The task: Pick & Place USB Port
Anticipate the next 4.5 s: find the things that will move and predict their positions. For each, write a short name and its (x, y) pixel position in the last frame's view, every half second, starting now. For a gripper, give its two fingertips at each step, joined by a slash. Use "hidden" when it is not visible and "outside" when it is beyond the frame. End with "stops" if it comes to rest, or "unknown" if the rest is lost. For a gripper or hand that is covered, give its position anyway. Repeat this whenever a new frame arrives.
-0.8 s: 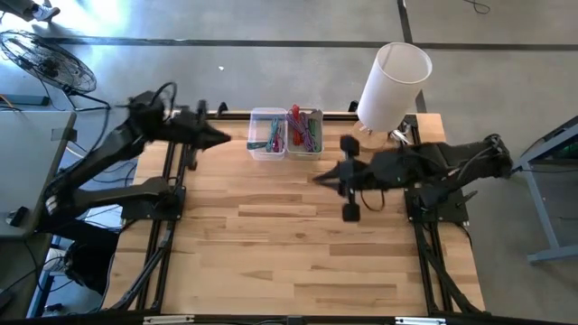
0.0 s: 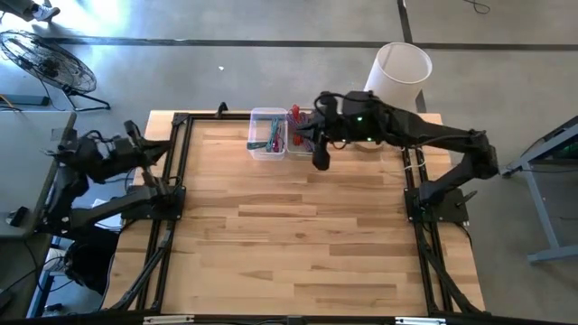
robot's left gripper: (176, 142)/(176, 142) (208, 147)/(208, 147) (220, 152)/(220, 152) (225, 157)/(225, 157) (225, 158)/(225, 158) (226, 159)/(226, 159) (228, 162)/(228, 162) (229, 163)/(229, 163) (230, 165)/(230, 165) (231, 172)/(231, 172)
robot's right gripper: (294, 132)/(294, 132) (280, 145)/(280, 145) (302, 154)/(302, 154) (317, 167)/(317, 167) (344, 171)/(344, 171) (351, 174)/(351, 173) (353, 172)/(353, 172) (359, 177)/(359, 177) (361, 185)/(361, 185) (361, 186)/(361, 186)

